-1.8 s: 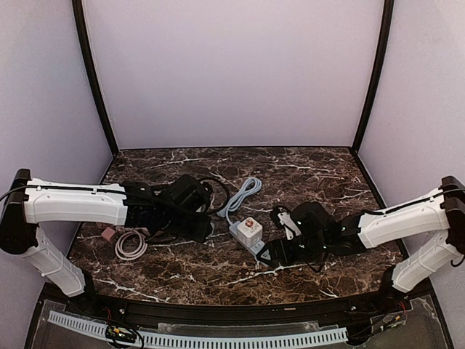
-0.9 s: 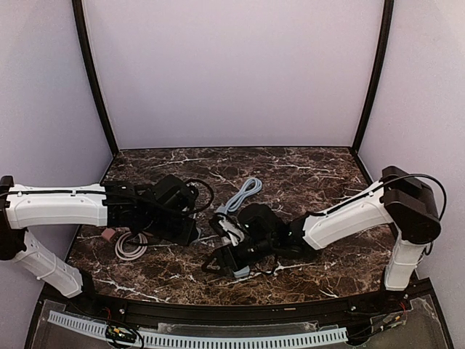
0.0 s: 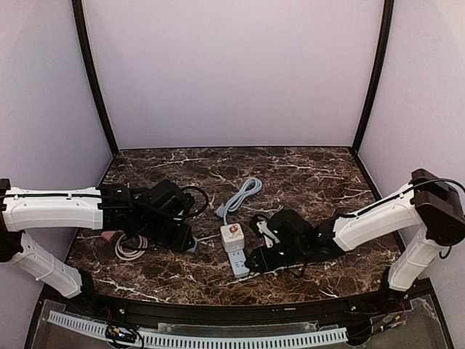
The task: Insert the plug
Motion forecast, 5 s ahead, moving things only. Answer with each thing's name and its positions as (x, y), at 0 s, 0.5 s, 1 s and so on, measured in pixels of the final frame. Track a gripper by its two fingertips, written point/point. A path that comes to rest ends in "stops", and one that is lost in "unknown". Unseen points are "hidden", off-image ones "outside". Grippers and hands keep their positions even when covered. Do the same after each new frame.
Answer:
blue power strip: (236, 257) (213, 258) (203, 265) (202, 265) (202, 265) (202, 265) (202, 265) (202, 265) (202, 265) (198, 264) (194, 263)
white cube adapter: (232, 237) (207, 241) (201, 244) (197, 245) (198, 245) (198, 245) (198, 245) hidden hidden hidden hidden
small blue plug: (191, 245) (190, 247) (185, 248) (177, 253) (190, 262) (199, 267) (198, 266) (198, 267) (198, 267) (194, 266) (191, 266)
robot's left gripper: (186, 242)/(192, 244) (186, 244)/(193, 245) (180, 245)/(187, 247) (170, 251)/(177, 252) (188, 261)/(195, 260) (197, 269)/(204, 267) (194, 267)/(202, 265) (193, 269)/(201, 268) (196, 270)/(203, 268) (193, 269)/(201, 268) (184, 267)/(192, 266)
robot's right gripper: (245, 265)/(255, 262) (226, 265)/(230, 264) (208, 276)/(212, 275) (208, 269)/(216, 265) (247, 237)/(262, 233) (267, 232)/(284, 227) (273, 229)/(291, 224) (275, 229)/(293, 225) (278, 229)/(295, 224) stops

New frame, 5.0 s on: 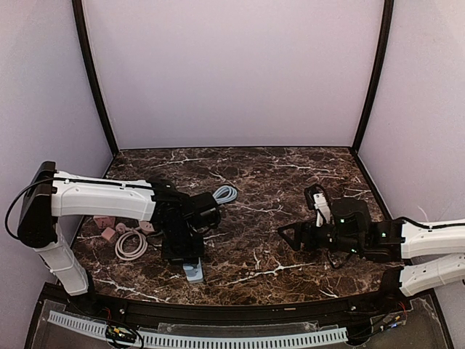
blue power strip: (193, 262) (193, 262) (193, 262) (191, 259) (190, 257) (191, 256) (191, 255) (190, 253) (189, 253) (189, 246) (194, 222)
white cube adapter: hidden hidden hidden (190, 239) (190, 239) hidden hidden hidden hidden (189, 228) (193, 204)
small blue plug: (190, 266) (190, 266) (190, 266) (187, 262) (186, 261) (188, 262) (188, 259) (187, 256) (186, 255) (186, 248) (190, 223)
robot's left gripper: (184, 267)/(192, 266) (184, 270)/(192, 269) (185, 268)/(193, 268) (182, 260)/(190, 261) (180, 263)/(187, 263) (180, 262)/(191, 262) (173, 255)/(196, 256) (168, 248)/(194, 250) (176, 238)/(201, 239) (178, 233)/(197, 233) (184, 208)/(200, 206)

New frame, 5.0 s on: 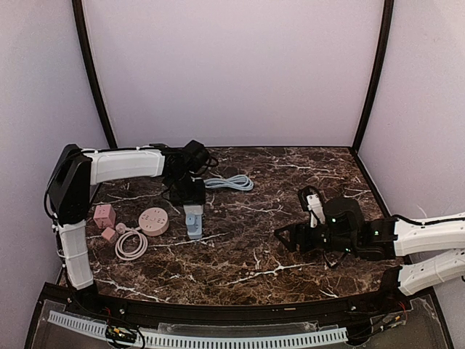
blue power strip: (194, 222) (197, 188) stops
white cube adapter: (193, 204) (197, 173) (197, 170) stops
small blue plug: (190, 222) (194, 188) (195, 185) (194, 185) (194, 185) (194, 185) (194, 185) (194, 185) (194, 185) hidden (194, 185)
round pink power strip: (153, 222) (153, 222) (153, 222) (153, 222) (153, 222) (153, 222) (154, 221) (169, 226) (201, 237) (227, 245) (227, 245)
robot's left gripper: (185, 204)/(201, 203) (189, 171)/(203, 168) (181, 173)/(204, 171) (154, 169)/(181, 168) (135, 216)/(161, 217) (133, 226)/(160, 226) (142, 222)/(167, 221) (147, 224)/(171, 220) (194, 237)/(219, 238) (171, 217)/(202, 220) (97, 218)/(124, 211)

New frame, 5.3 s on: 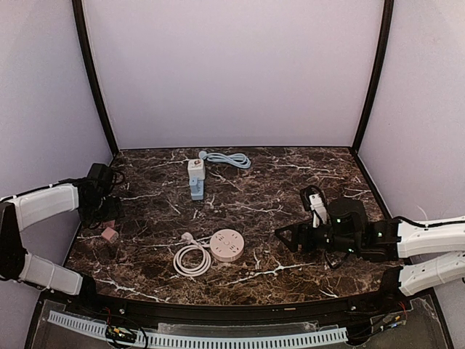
pink cube adapter: (104, 216) (106, 216) (111, 214) (114, 211) hidden (186, 193) (212, 213) (227, 227) (232, 236) (233, 238) (246, 234)
robot's left gripper: (93, 221)/(118, 213) (96, 222)/(117, 214) (106, 219)/(125, 212) (105, 219)/(119, 214) (125, 197)/(139, 195) (172, 192)/(184, 197) (208, 213)/(216, 227) (223, 226)/(229, 243) (228, 234)/(233, 251) (225, 225)/(235, 254) (206, 217)/(222, 239)
robot's right gripper: (276, 232)/(294, 226) (276, 233)/(294, 227) (276, 233)/(294, 228) (276, 233)/(294, 228) (270, 235)/(288, 230) (248, 224)/(266, 218) (240, 231)/(260, 227) (227, 243)/(253, 241) (221, 237)/(243, 239) (224, 238)/(241, 240) (236, 232)/(255, 232)

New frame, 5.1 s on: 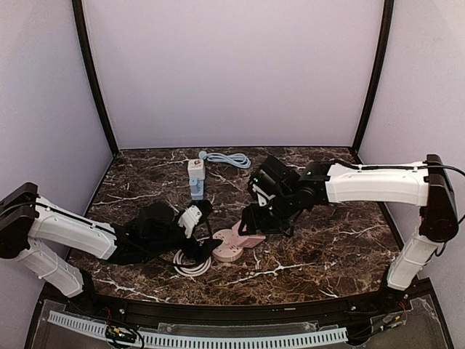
round pink power strip: (227, 245) (227, 245) (227, 245) (229, 246) (231, 247) (231, 247) (231, 246) (237, 244) (243, 241) stops
pink cube adapter: (248, 233) (276, 230) (282, 229) (289, 226) (294, 225) (291, 224) (289, 225) (288, 226) (286, 227) (270, 230) (259, 233)
robot's left gripper: (205, 220)/(221, 240) (210, 230)/(226, 253) (222, 231)/(233, 248) (238, 234)/(253, 243) (239, 236)/(258, 239) (195, 224)/(221, 229) (182, 247)/(200, 251) (197, 264)/(211, 269) (193, 254)/(212, 265) (179, 227)/(203, 236) (181, 210)/(205, 215)
robot's right gripper: (241, 232)/(260, 232) (269, 229)/(287, 229) (276, 228)/(294, 227) (284, 224)/(302, 224) (288, 225)/(307, 223) (284, 223)/(303, 221) (281, 225)/(300, 223) (282, 221)/(301, 220) (280, 226)/(298, 223) (262, 229)/(280, 226) (251, 233)/(269, 230)

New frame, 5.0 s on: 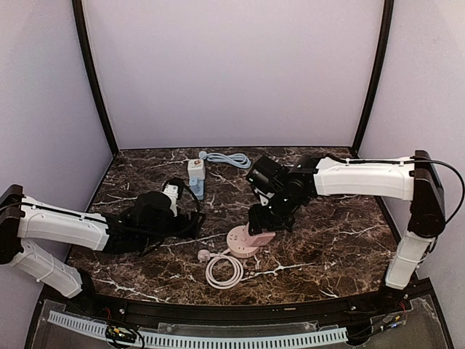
round pink power strip: (243, 241) (243, 241) (243, 241) (244, 242) (244, 241) (244, 241) (244, 241) (244, 241) (247, 242) (251, 243) (254, 244)
pink cube adapter: (259, 233) (257, 233) (259, 232) (261, 235) (258, 233) (258, 232) (257, 234) (257, 235) (262, 235) (266, 234) (271, 234)
robot's left gripper: (181, 211)/(205, 216) (181, 210)/(205, 215) (181, 210)/(204, 215) (180, 211)/(204, 215) (181, 212)/(204, 217) (182, 212)/(205, 217) (181, 213)/(204, 217) (187, 221)/(208, 226) (193, 242)/(206, 246) (207, 263)/(217, 267) (228, 267)/(238, 273)
robot's right gripper: (251, 232)/(269, 230) (248, 232)/(267, 230) (251, 231)/(270, 230) (252, 234)/(271, 232) (248, 233)/(268, 231) (250, 231)/(270, 229) (247, 234)/(267, 233) (248, 234)/(268, 234) (252, 235)/(272, 234) (254, 234)/(274, 232) (262, 234)/(282, 230)

